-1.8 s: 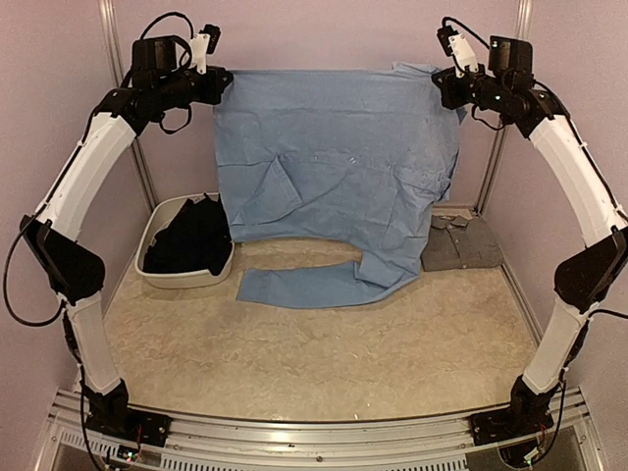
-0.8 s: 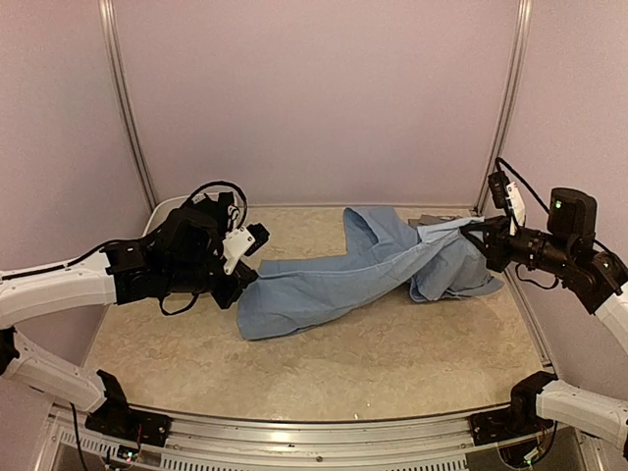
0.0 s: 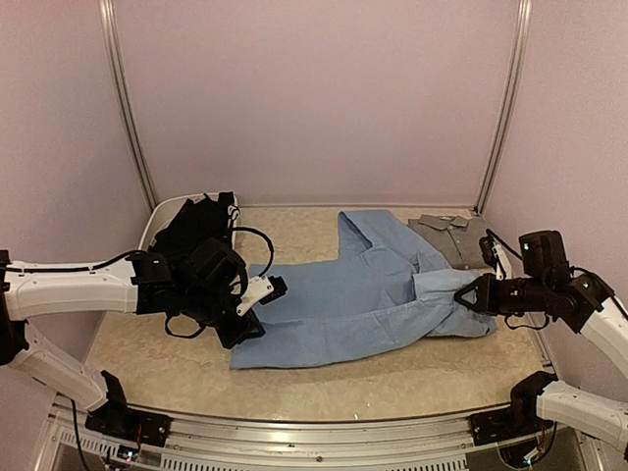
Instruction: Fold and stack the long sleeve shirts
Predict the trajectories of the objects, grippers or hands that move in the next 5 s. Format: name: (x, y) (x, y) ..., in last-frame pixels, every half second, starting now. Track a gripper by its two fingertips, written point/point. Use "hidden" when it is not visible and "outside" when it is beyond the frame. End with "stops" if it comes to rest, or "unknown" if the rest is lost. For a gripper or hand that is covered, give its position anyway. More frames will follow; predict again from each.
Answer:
light blue long sleeve shirt: (363, 296) (361, 310) (366, 315) (366, 317) (367, 318) (366, 317) (362, 308) (351, 284) (349, 279) stops
robot's left gripper: (260, 329)/(263, 334) (262, 335)/(277, 370) (256, 260)/(283, 272) (265, 267)/(288, 273) (259, 273)/(279, 281) (268, 279)/(271, 281) (263, 270)/(264, 270) (260, 234)/(266, 236) (251, 188)/(283, 196) (264, 230)/(294, 248) (268, 234)/(298, 253)
robot's right gripper: (456, 297)/(457, 297) (460, 311)/(485, 326) (443, 271)/(475, 278) (389, 243)/(413, 239) (372, 245)/(391, 238) (376, 260)/(385, 255) (379, 252)/(379, 252) (367, 222)/(370, 221) (375, 207)/(400, 201) (386, 231)/(406, 228) (394, 233)/(409, 230)

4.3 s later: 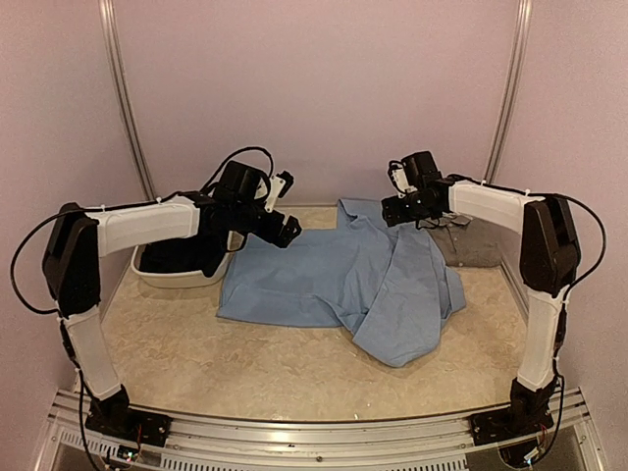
light blue long sleeve shirt: (349, 279) (349, 279) (349, 279) (353, 279) (360, 280) (367, 281) (373, 281) (376, 282) (366, 289) (359, 294) (359, 294)
robot's left gripper: (268, 214)/(298, 231) (266, 233)/(296, 252) (267, 236)/(297, 256) (270, 255)/(297, 279) (277, 269)/(297, 293) (285, 269)/(297, 296) (301, 292)/(306, 310) (295, 330)/(297, 338) (289, 367)/(289, 370) (283, 328)/(292, 355) (256, 270)/(288, 288)
robot's right gripper: (384, 216)/(408, 212) (392, 234)/(409, 230) (395, 233)/(407, 231) (415, 233)/(416, 233) (471, 188)/(472, 188) (508, 193)/(509, 193) (545, 175)/(545, 175) (530, 196)/(530, 196) (527, 215)/(530, 214) (484, 243)/(500, 239) (422, 275)/(435, 273)

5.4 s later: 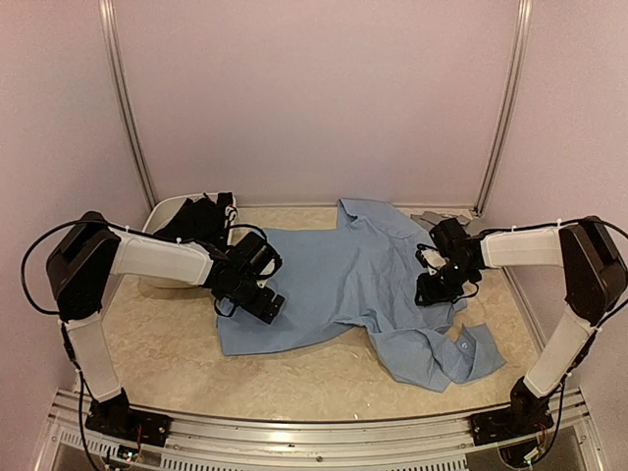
robot's left gripper: (245, 294)/(277, 312) (238, 296)/(272, 315) (235, 306)/(268, 328) (234, 274)/(269, 290) (247, 276)/(280, 290) (243, 279)/(275, 292) (239, 280)/(272, 294) (290, 266)/(323, 285) (311, 296)/(339, 323) (314, 297)/(341, 325) (320, 298)/(346, 326)
robot's right gripper: (417, 302)/(430, 300) (440, 310)/(455, 307) (448, 310)/(464, 307) (422, 256)/(436, 254) (413, 257)/(426, 256) (433, 255)/(446, 254) (440, 259)/(454, 258) (428, 259)/(449, 258) (461, 332)/(489, 330) (476, 340)/(499, 334) (485, 333)/(489, 332)

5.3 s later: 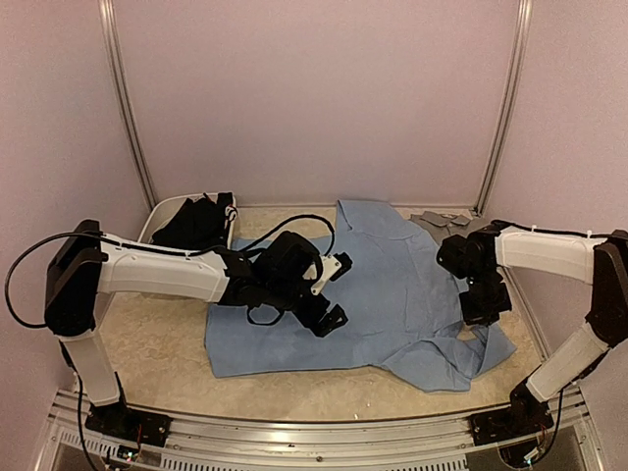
light blue long sleeve shirt: (353, 304) (351, 299) (347, 291) (345, 283) stops
robot's left gripper: (318, 293)/(345, 321) (313, 291)/(342, 315) (310, 288)/(341, 307) (309, 292)/(341, 310) (291, 297)/(319, 326) (262, 312)/(278, 350) (242, 333)/(250, 360) (239, 343)/(242, 354) (238, 340)/(238, 340) (246, 322)/(246, 322) (240, 320)/(244, 328)
robot's right gripper: (487, 323)/(488, 323) (492, 234)/(492, 234) (447, 162)/(447, 162) (421, 148)/(421, 148) (417, 154)/(417, 154) (416, 166)/(416, 166) (416, 166)/(416, 166) (416, 167)/(416, 167) (421, 162)/(421, 161) (432, 141)/(433, 141) (426, 143)/(427, 143)

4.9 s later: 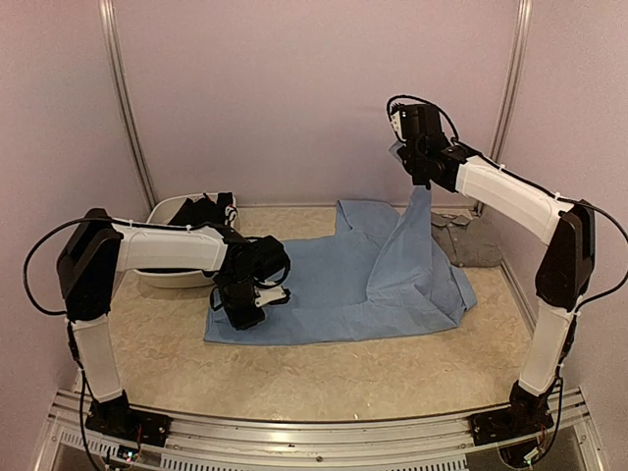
robot's left gripper: (243, 323)/(245, 328) (223, 307)/(234, 324) (223, 245)/(254, 274) (304, 291)/(329, 318) (302, 305)/(327, 331) (298, 293)/(327, 317) (272, 272)/(307, 283) (291, 252)/(324, 251) (345, 249)/(363, 234) (355, 255)/(364, 236) (365, 251)/(368, 239)
robot's right gripper: (427, 143)/(427, 143) (425, 142)/(426, 142) (420, 145)/(420, 144) (419, 129)/(419, 129) (400, 128)/(401, 128) (367, 172)/(367, 171) (352, 218)/(352, 217) (380, 247)/(381, 246) (378, 249)/(379, 249) (378, 254)/(378, 253) (377, 255)/(377, 255)

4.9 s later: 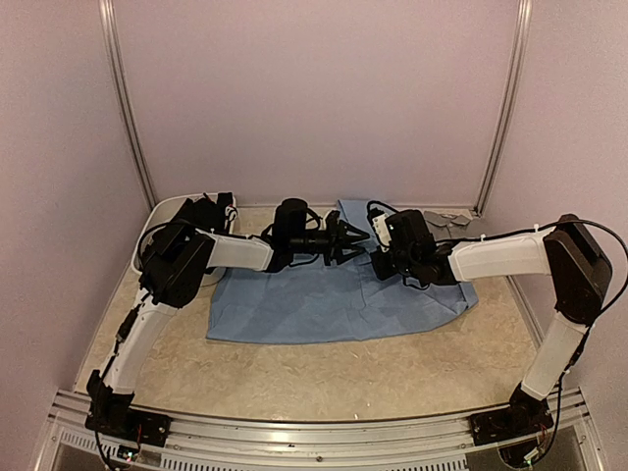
robot's left gripper: (364, 250)/(368, 237) (367, 246)/(367, 245) (364, 218)/(364, 217) (359, 184)/(359, 184) (354, 146)/(354, 145) (355, 147)/(355, 147) (355, 148)/(355, 148) (355, 148)/(355, 148) (353, 147)/(353, 147) (353, 145)/(353, 145) (364, 157)/(364, 157)
robot's right gripper: (377, 254)/(377, 254) (377, 259)/(377, 259) (367, 265)/(394, 253) (400, 276)/(426, 270) (419, 274)/(435, 274) (420, 271)/(432, 273) (415, 270)/(421, 273) (419, 271)/(419, 271) (425, 256)/(425, 256) (433, 258)/(435, 258) (422, 263)/(431, 263)

